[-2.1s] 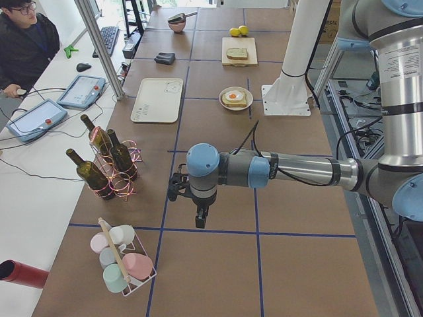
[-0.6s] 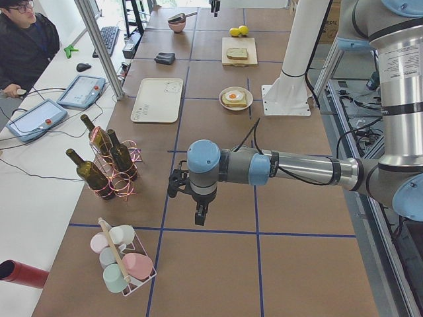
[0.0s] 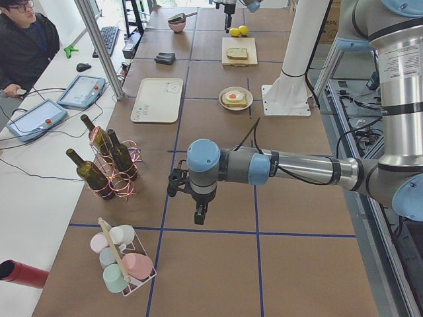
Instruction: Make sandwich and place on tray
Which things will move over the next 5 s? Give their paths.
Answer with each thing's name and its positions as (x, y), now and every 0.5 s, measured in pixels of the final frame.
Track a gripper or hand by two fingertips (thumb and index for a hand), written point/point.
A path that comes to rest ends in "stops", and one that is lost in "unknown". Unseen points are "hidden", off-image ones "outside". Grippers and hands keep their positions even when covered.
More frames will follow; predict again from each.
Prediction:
plain bread slice: (237, 54) (237, 54) (237, 54) (237, 54) (237, 54) (238, 54) (236, 58) (232, 67) (230, 76) (233, 87) (235, 94)
human hand: (20, 89)/(22, 96) (20, 89)/(22, 96) (21, 89)/(22, 96) (25, 88)/(25, 95) (29, 86)/(27, 93) (27, 50)/(28, 56) (22, 15)/(26, 19) (20, 10)/(24, 10) (21, 15)/(24, 13) (26, 45)/(30, 48) (26, 70)/(30, 75)
robot's right gripper: (228, 34)/(227, 31) (234, 48)/(233, 44) (235, 50)/(235, 48) (236, 51)/(236, 49) (236, 51)/(236, 50) (237, 50)/(237, 50) (237, 48)/(237, 48) (231, 55)/(231, 55) (227, 72)/(227, 72) (230, 85)/(230, 85) (233, 87)/(233, 87)

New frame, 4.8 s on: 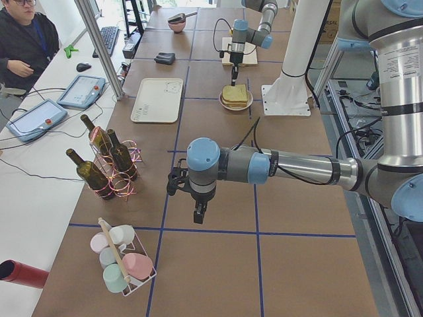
human hand: (29, 65)/(34, 71) (22, 78)/(24, 85) (17, 86)/(18, 94) (18, 88)/(20, 95) stops
robot's left gripper: (200, 219)/(206, 196) (200, 219)/(206, 196) (200, 219)/(206, 196) (196, 215)/(202, 193) (178, 200)/(187, 178) (164, 186)/(176, 167) (177, 155)/(188, 138) (202, 128)/(206, 112) (224, 117)/(225, 102) (232, 114)/(232, 101) (234, 114)/(233, 105)
robot's right gripper: (232, 87)/(232, 87) (233, 87)/(232, 87) (229, 84)/(228, 81) (213, 69)/(212, 64) (203, 45)/(200, 39) (210, 19)/(206, 13) (221, 8)/(218, 2) stops

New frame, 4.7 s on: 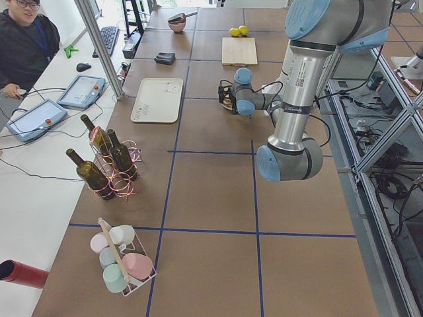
plain bread slice: (235, 94) (235, 94) (235, 94) (234, 92) (225, 87) (206, 84) (186, 80) (176, 84) (167, 88) (157, 92) (156, 92)
white plate with egg toast: (236, 99) (236, 99) (236, 99) (235, 96) (225, 91) (206, 87) (187, 83) (177, 87) (167, 92) (158, 97) (157, 97)
robot's left gripper: (233, 114)/(232, 102) (235, 114)/(234, 105) (235, 111)/(235, 109) (235, 109)/(235, 108) (229, 102)/(229, 101) (211, 96)/(211, 96) (187, 95)/(188, 95) (169, 94)/(169, 93) (158, 101)/(158, 100) (156, 106)/(156, 106) (155, 107)/(155, 104)

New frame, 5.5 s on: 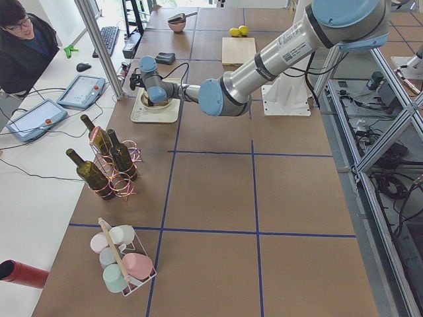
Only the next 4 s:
robot's left gripper: (153, 105)/(155, 92) (157, 100)/(161, 86) (162, 106)/(169, 92) (153, 134)/(166, 121) (165, 187)/(179, 170) (188, 212)/(197, 191) (203, 224)/(210, 201) (207, 236)/(214, 212) (207, 240)/(213, 215)

